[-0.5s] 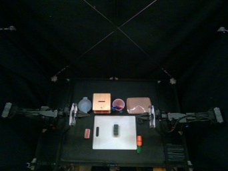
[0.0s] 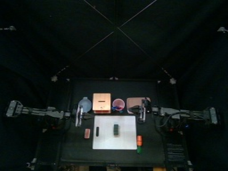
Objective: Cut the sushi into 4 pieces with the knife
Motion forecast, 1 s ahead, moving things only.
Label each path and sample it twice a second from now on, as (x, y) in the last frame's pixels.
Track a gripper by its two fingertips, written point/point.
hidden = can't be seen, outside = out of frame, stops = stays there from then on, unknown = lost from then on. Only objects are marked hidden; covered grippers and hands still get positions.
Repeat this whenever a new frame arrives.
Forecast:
robot's right gripper: (131, 110)/(131, 110) (121, 111)/(123, 103) (120, 110)/(122, 102)

